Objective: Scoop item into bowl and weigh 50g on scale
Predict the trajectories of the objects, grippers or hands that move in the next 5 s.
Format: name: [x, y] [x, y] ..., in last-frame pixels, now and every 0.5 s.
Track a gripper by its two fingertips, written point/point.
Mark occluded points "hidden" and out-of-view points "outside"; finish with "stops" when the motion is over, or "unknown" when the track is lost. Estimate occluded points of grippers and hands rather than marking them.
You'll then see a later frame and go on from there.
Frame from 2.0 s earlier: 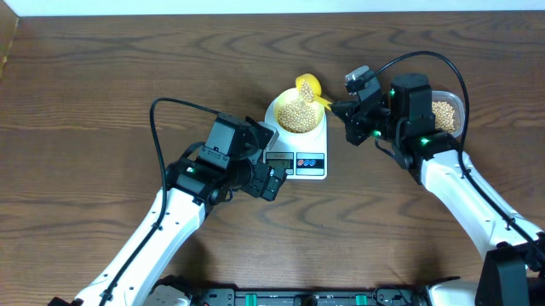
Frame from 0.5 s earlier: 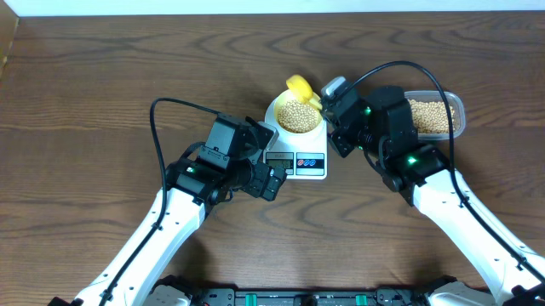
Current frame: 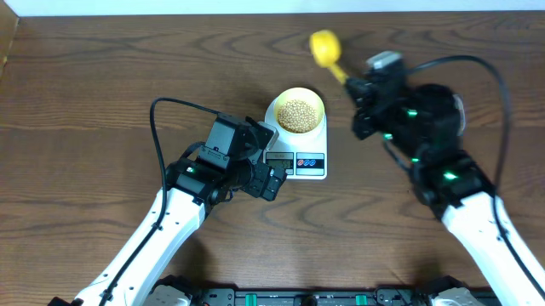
yellow plastic scoop: [328, 53] [414, 78] [462, 92] [458, 103] [439, 115] [423, 116] [416, 116] [419, 114] [432, 115] [447, 110] [414, 103]
robot's right gripper: [355, 81]/[355, 81] [439, 105]/[439, 105] [465, 111]/[465, 111] [460, 121]/[460, 121] [439, 130]/[439, 130] [422, 129]/[422, 129] [418, 129]/[418, 129] [429, 128]/[429, 128] [445, 130]/[445, 130] [468, 128]/[468, 128] [462, 121]/[462, 121]

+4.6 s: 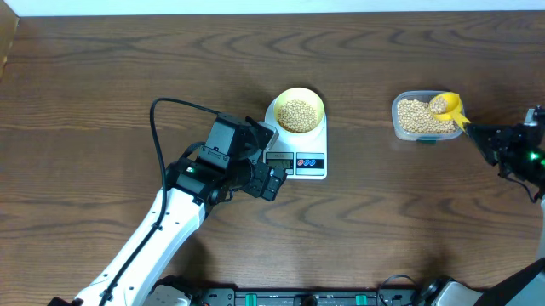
yellow plastic scoop: [449, 108] [406, 101] [363, 95] [320, 88] [312, 90] [308, 93] [307, 94] [307, 96] [302, 98] stops
robot's right gripper: [470, 127]/[470, 127] [457, 120]/[457, 120] [393, 108]/[393, 108] [353, 105]/[353, 105] [338, 107]/[338, 107] [331, 110]/[331, 110] [329, 111]/[329, 111] [329, 113]/[329, 113] stops

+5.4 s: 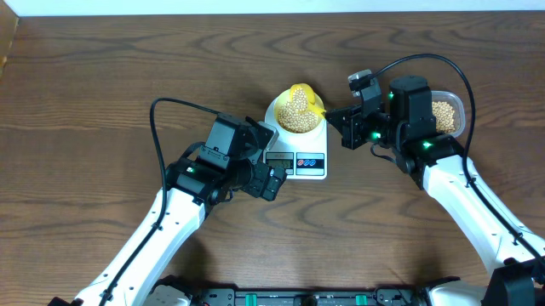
yellow plastic scoop: [305, 99] [329, 84] [354, 70] [379, 58] [409, 56] [429, 69] [446, 91] [450, 104] [438, 104] [434, 99] [440, 90]
robot's right gripper: [328, 115]/[328, 115] [328, 107]/[328, 107] [366, 86]/[366, 86] [403, 80]/[403, 80] [436, 75]/[436, 75] [450, 91]/[450, 91] [465, 111]/[465, 111] [460, 124]/[460, 124] [445, 121]/[445, 121] [419, 119]/[419, 119] [457, 113]/[457, 113]

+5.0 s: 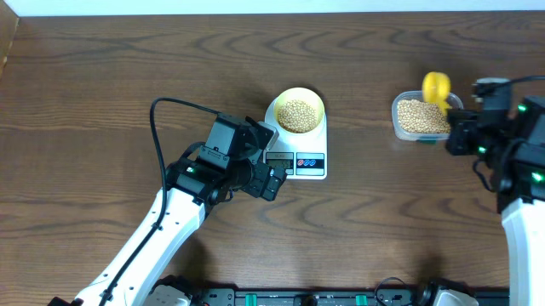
yellow plastic scoop: [438, 91] [473, 68] [499, 30] hidden hidden hidden [325, 64] [306, 90] [307, 96] [305, 101] [304, 104]
robot's right gripper: [453, 113]/[453, 113] [483, 101]/[483, 101] [517, 55]/[517, 55] [537, 6]/[537, 6] [524, 8]/[524, 8] [423, 36]/[423, 36] [341, 100]/[341, 100] [324, 110]/[324, 110] [323, 113]/[323, 113] [322, 117]/[322, 117] [320, 124]/[320, 124]

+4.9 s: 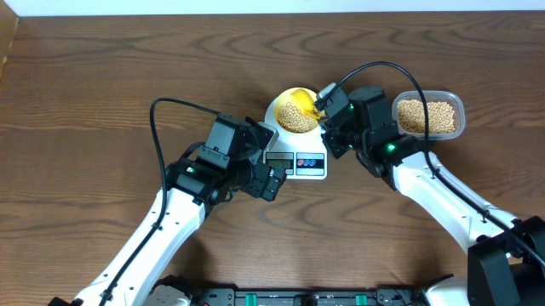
yellow plastic scoop: [305, 103] [296, 111] [299, 106] [301, 100] [326, 94] [386, 87] [436, 83] [443, 92] [446, 97] [429, 74] [439, 16]
robot's right gripper: [321, 122]/[321, 122] [315, 129]/[315, 129] [313, 125]/[313, 125] [327, 114]/[327, 114] [342, 104]/[342, 104] [424, 93]/[424, 93] [457, 109]/[457, 109] [478, 121]/[478, 121] [453, 121]/[453, 121] [436, 92]/[436, 92] [445, 42]/[445, 42]

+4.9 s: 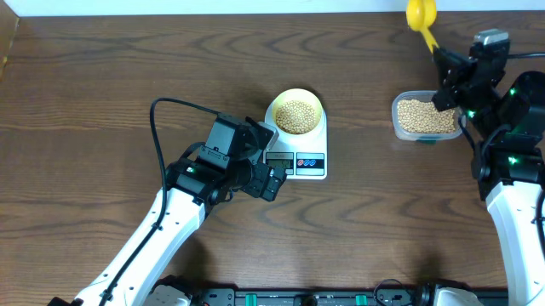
yellow plastic scoop: [422, 17] [508, 14] hidden hidden [440, 15] [338, 56] [301, 91] [303, 99] [302, 105] [295, 110] [296, 105]
robot's right gripper: [438, 51]/[438, 51] [502, 33]/[502, 33] outside outside [439, 41]/[439, 41] [346, 87]/[346, 87] [322, 110]/[322, 110] [322, 118]/[322, 118] [322, 122]/[322, 122] [316, 126]/[316, 126] [314, 121]/[314, 121]

